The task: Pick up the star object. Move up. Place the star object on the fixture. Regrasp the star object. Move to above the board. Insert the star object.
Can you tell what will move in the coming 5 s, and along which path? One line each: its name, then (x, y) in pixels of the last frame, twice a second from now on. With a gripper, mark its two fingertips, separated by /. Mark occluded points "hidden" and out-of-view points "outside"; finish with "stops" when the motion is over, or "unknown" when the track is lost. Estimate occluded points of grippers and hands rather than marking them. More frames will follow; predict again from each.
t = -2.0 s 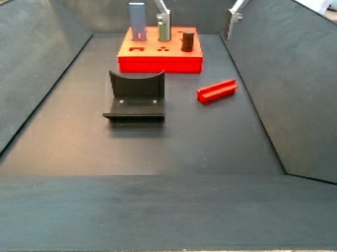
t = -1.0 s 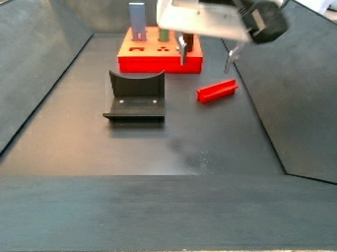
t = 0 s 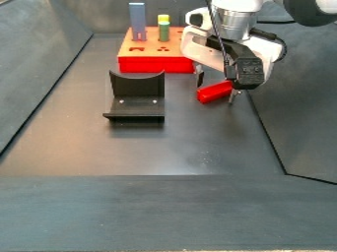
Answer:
red star-shaped peg: (217, 91) (217, 91) (214, 90) (215, 88) (217, 83) (219, 68) (222, 52) (225, 26) (220, 11) (201, 9) (184, 8)
gripper: (200, 87)/(228, 100) (196, 89)/(225, 102) (204, 94)/(217, 99) (205, 91)/(218, 96) (205, 89)/(219, 95) (209, 75)/(223, 80) (210, 56)/(226, 62) (215, 32)/(232, 37) (208, 18)/(227, 22) (189, 15)/(209, 18) (170, 13)/(190, 16)

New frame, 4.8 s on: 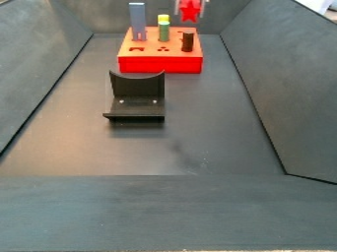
red star-shaped peg: (190, 7) (174, 8) (161, 23) (148, 22) (134, 27) (136, 61) hidden (138, 89) stops
gripper: (178, 14)/(198, 16) (162, 16)/(182, 19) (149, 32)/(171, 33) (137, 33)/(159, 32) (125, 37)/(146, 37) (128, 72)/(147, 71) (128, 96)/(145, 96) (116, 100)/(154, 99) (110, 77)/(151, 77) (106, 50)/(150, 50) (108, 10)/(153, 9)

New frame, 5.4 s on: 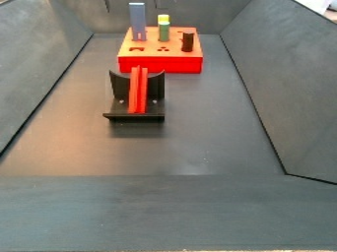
red star-shaped peg: (138, 89) (138, 89) (138, 89) (138, 89) (138, 89) (138, 89) (138, 89) (138, 89) (137, 89) (144, 66) (151, 41)
gripper: (110, 8)/(153, 6) (110, 10)/(154, 7) (110, 10)/(156, 7) (110, 8)/(157, 7) (110, 7)/(157, 4) (112, 20)/(158, 16) (117, 53)/(159, 49) (120, 77)/(159, 75) (130, 84)/(147, 83) (136, 65)/(155, 63) (140, 38)/(161, 37)

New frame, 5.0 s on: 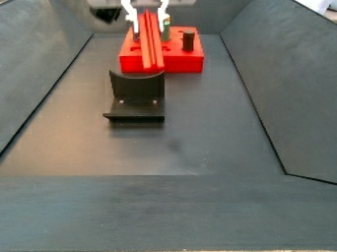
red star-shaped peg: (151, 41) hidden hidden hidden hidden hidden hidden (186, 1) (186, 6) (185, 15) (185, 23)
gripper: (140, 38)/(161, 37) (143, 1)/(167, 1) outside outside outside outside outside outside (179, 0)/(192, 1) (179, 13)/(191, 14) (178, 16)/(190, 17)

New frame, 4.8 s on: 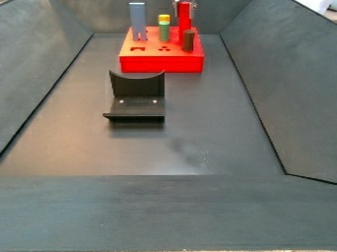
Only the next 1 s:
red star-shaped peg: (185, 23) (186, 24) (189, 34)
gripper: (178, 16)/(190, 17) (180, 16)/(191, 18) (183, 28)/(193, 30)

